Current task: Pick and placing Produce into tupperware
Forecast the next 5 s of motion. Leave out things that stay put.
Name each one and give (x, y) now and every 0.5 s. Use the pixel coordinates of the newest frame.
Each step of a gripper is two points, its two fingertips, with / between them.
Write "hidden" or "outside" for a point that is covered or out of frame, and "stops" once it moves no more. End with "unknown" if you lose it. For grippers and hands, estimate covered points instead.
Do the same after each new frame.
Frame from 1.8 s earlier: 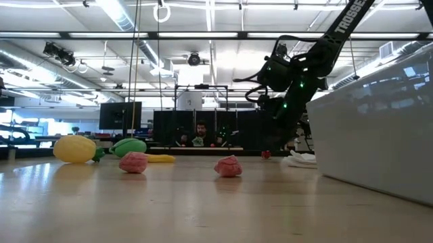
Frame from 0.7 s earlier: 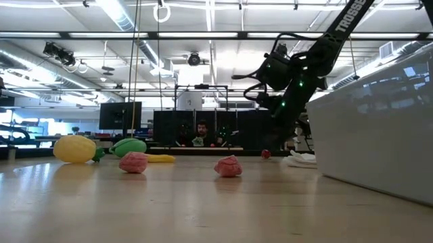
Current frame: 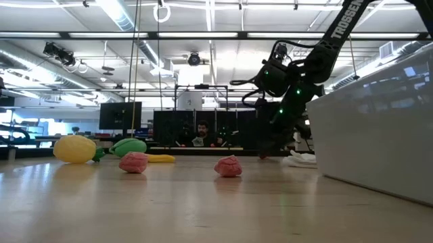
small red strawberry: (266, 155) (266, 155) (265, 154) (297, 79) hidden hidden hidden hidden hidden hidden hidden
robot's left gripper: outside outside outside outside outside outside outside (172, 56)/(177, 51) (177, 70)/(181, 65) (163, 50)/(167, 44) (123, 93)/(128, 90)
robot's right gripper: (259, 151)/(268, 151) (260, 159)/(268, 159) (260, 155)/(262, 155) (263, 80)/(264, 81) (344, 72)/(344, 75) (384, 123)/(380, 127) (346, 87)/(337, 100) (260, 2)/(266, 13) (265, 14)/(270, 22) outside/(280, 6) outside/(283, 0)

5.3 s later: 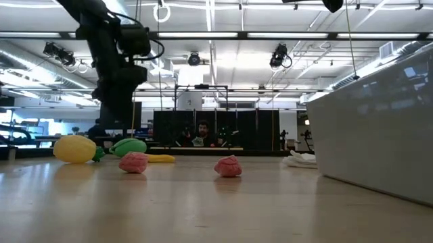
green toy vegetable: (129, 148) (129, 148) (129, 148) (129, 148) (141, 140) (193, 88) (254, 17) (322, 11) (370, 24) hidden hidden
robot's left gripper: (122, 122)/(129, 119) (123, 129)/(135, 126) (119, 146)/(132, 147) (122, 151)/(134, 152) (129, 150)/(138, 151) (198, 99)/(205, 91) outside (319, 21)/outside (410, 66)/outside (403, 106)/outside (346, 64)/(366, 36)
robot's right gripper: outside/(283, 0) outside/(283, 0) outside/(283, 0) outside/(283, 0) outside/(283, 0) outside outside outside outside stops

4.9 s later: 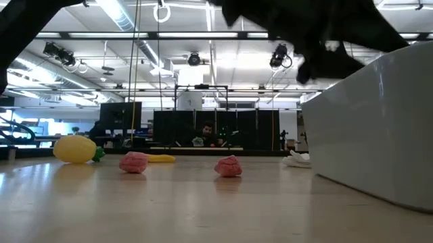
pink toy sweet potato: (133, 163) (133, 163) (133, 163) (133, 163) (128, 162) (99, 159) (71, 161) (42, 163) (42, 164) (43, 164) (75, 153)
robot's left gripper: (379, 79)/(407, 51) (222, 68)/(224, 47) (155, 66)/(147, 55) (83, 139)/(67, 136) (129, 143)/(115, 139) (133, 164)/(124, 164) (104, 160)/(92, 161) (53, 140)/(32, 131) (68, 147)/(27, 143) (55, 168)/(14, 170) (57, 169)/(21, 171)

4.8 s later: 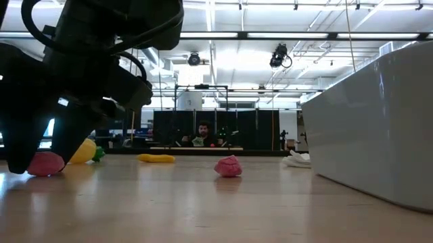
pink toy sweet potato: (45, 164) (119, 135) (164, 118) hidden hidden hidden hidden hidden hidden hidden hidden
pink toy sweet potato: (229, 167) (229, 167) (229, 167) (229, 167) (229, 167) (229, 167) (229, 167) (229, 166) (230, 166) (231, 165) (270, 45)
robot's left gripper: (56, 168)/(17, 171) (63, 169)/(52, 170) (251, 59)/(251, 58) (349, 64)/(352, 59) (363, 76)/(376, 60) (264, 94)/(268, 73) (227, 159)/(230, 153) (226, 160)/(230, 154) (232, 171)/(237, 168) (234, 169)/(235, 169) (275, 49)/(277, 47)

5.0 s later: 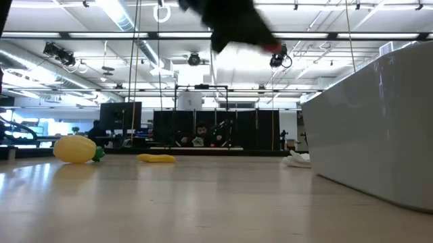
pink toy sweet potato: (270, 45) (308, 62) (322, 72) hidden hidden hidden hidden hidden hidden hidden hidden
robot's left gripper: (275, 49)/(277, 47) (315, 61)/(317, 57) (327, 69)/(332, 61) (303, 66)/(311, 51) (183, 69)/(183, 62) (106, 85)/(104, 80) (68, 120)/(68, 123) (97, 122)/(100, 122) (76, 121)/(87, 120) (76, 121)/(89, 120) (79, 121)/(92, 121)

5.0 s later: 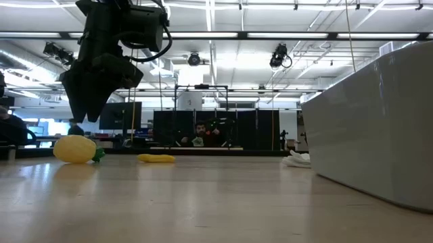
yellow toy pineapple: (78, 149) (79, 149) (80, 149) (82, 149) (92, 144) (184, 114) (296, 79) (363, 58) hidden hidden hidden
robot's left gripper: (79, 121)/(92, 121) (79, 129)/(92, 129) (68, 141)/(81, 142) (66, 151)/(80, 152) (70, 160)/(82, 160) (175, 89)/(184, 73) (302, 45)/(313, 21) (367, 117)/(392, 101) (379, 86)/(407, 65) (291, 75)/(301, 62) (216, 98)/(224, 97)

